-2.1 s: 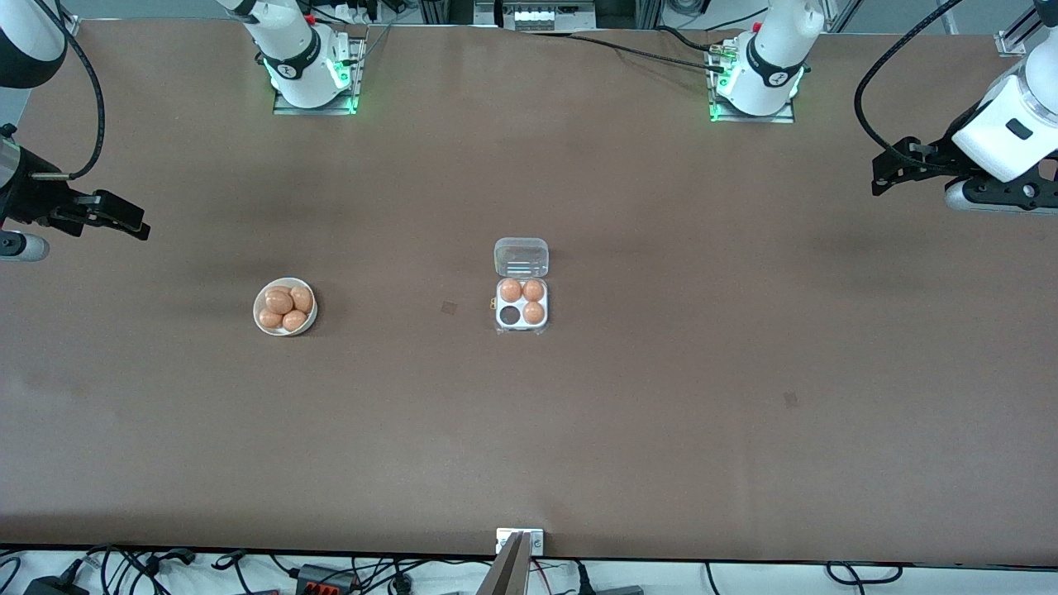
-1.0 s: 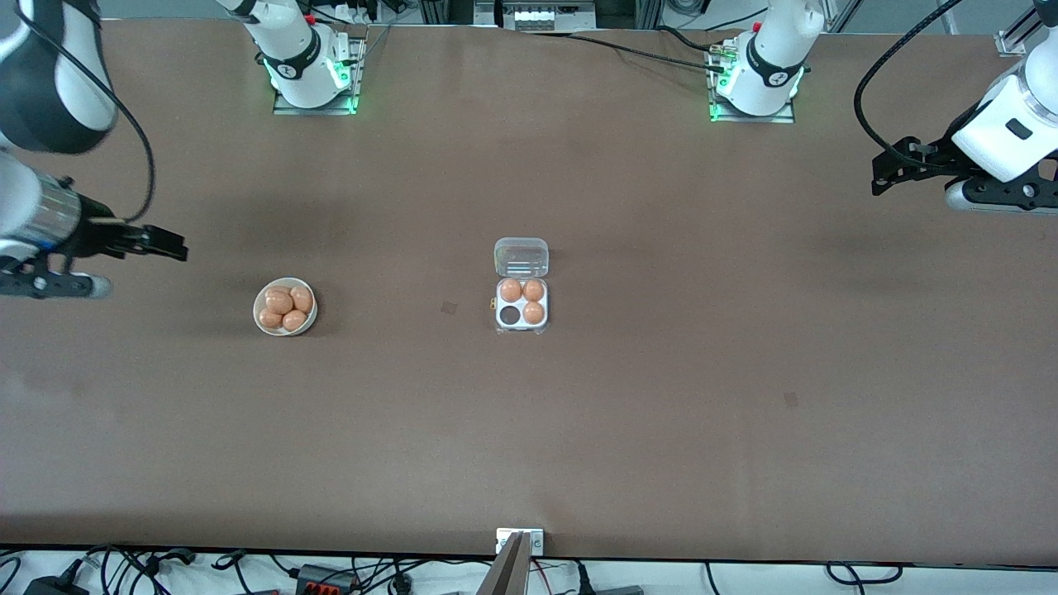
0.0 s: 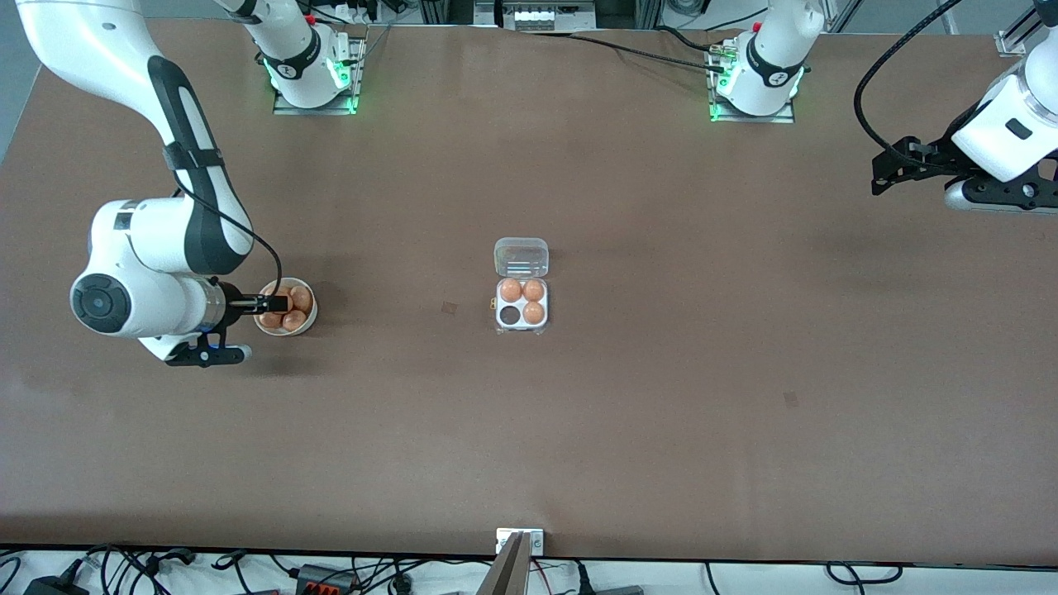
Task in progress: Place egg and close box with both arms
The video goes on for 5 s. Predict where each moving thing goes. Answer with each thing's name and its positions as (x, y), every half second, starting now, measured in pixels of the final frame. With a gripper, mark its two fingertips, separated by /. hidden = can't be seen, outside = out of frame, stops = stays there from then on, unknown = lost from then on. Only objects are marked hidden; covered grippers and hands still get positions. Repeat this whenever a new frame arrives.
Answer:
brown egg: (279, 302) (279, 302) (279, 302) (279, 302) (275, 303) (312, 313) (388, 329) (465, 317) (505, 314) stops
robot's right gripper: (235, 306)/(281, 304) (251, 304)/(295, 303) (257, 298)/(298, 297) (263, 301)/(297, 300) (271, 299)/(292, 299) (270, 310)/(294, 308) (375, 332)/(398, 324) (452, 314)/(475, 308) (490, 310)/(512, 307) (497, 305)/(519, 303) (497, 305)/(519, 303)

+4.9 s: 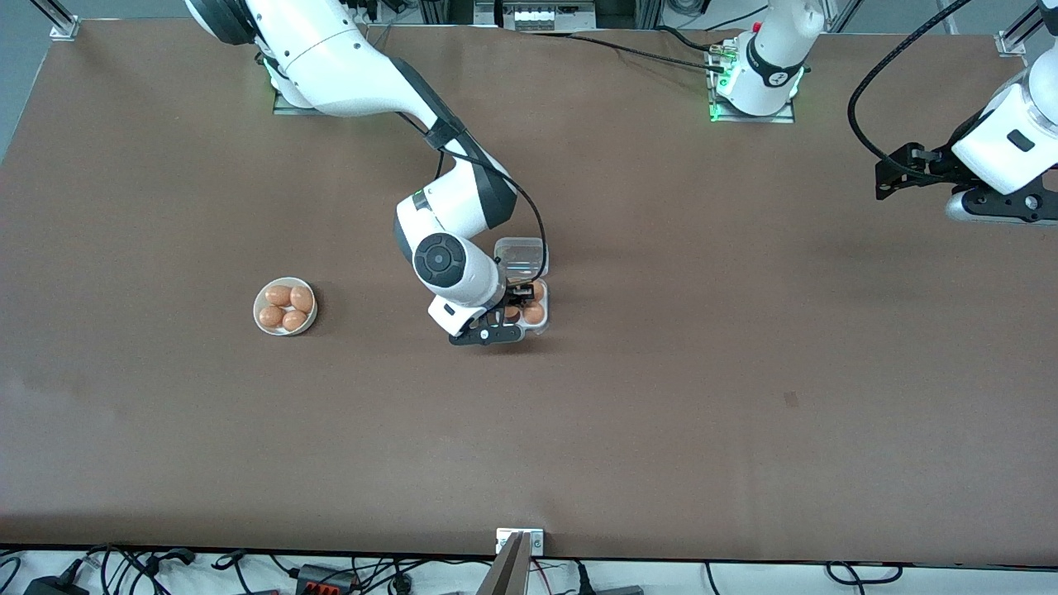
clear plastic egg box lid: (521, 256) (521, 256) (521, 256) (521, 256) (521, 256) (521, 256) (521, 258) (521, 297) stops
robot's left gripper: (881, 193)/(951, 197) (868, 188)/(938, 193) (858, 189)/(925, 195) (790, 174)/(809, 177) (651, 184)/(652, 184) (563, 198)/(564, 198) (525, 214)/(526, 214) (527, 275)/(528, 275) (547, 294)/(548, 294) (617, 238)/(618, 239) (668, 223)/(687, 232)
robot's right gripper: (497, 305)/(519, 303) (493, 311)/(528, 308) (393, 324)/(444, 325) (238, 324)/(292, 334) (178, 307)/(238, 318) (86, 301)/(147, 311) (69, 284)/(133, 289) (84, 244)/(146, 249) stops

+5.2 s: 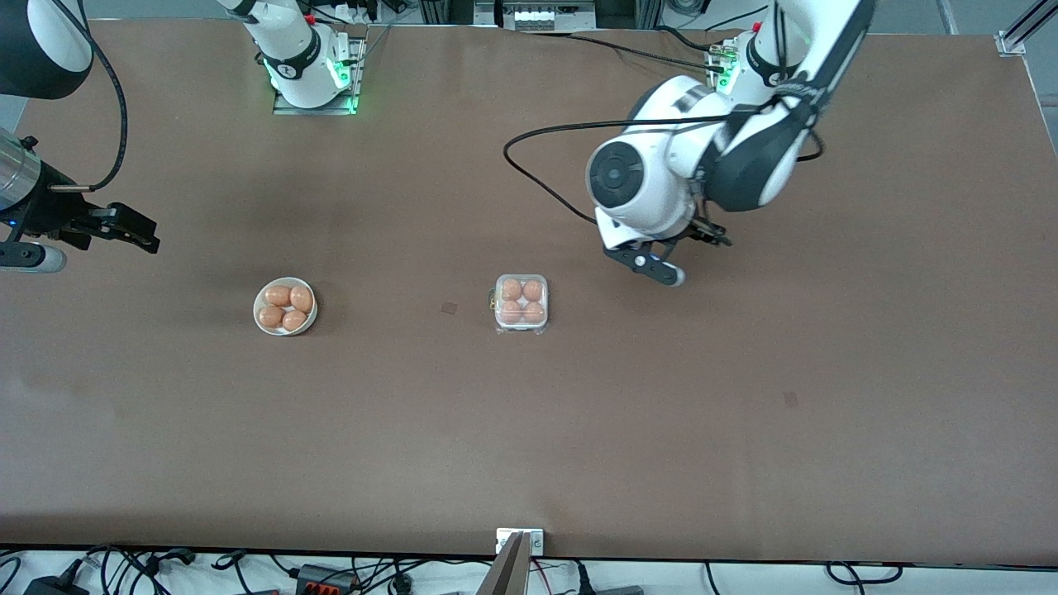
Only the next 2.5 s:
robot's left gripper: (679, 223)/(709, 236) (747, 223)/(809, 239) (844, 207)/(912, 212) (879, 240)/(944, 244) (899, 214)/(963, 215) (892, 186)/(959, 190)
robot's right gripper: (90, 244)/(153, 247) (85, 234)/(148, 235) (83, 237)/(146, 239) (86, 239)/(149, 241) (76, 228)/(140, 230) (76, 228)/(140, 230)

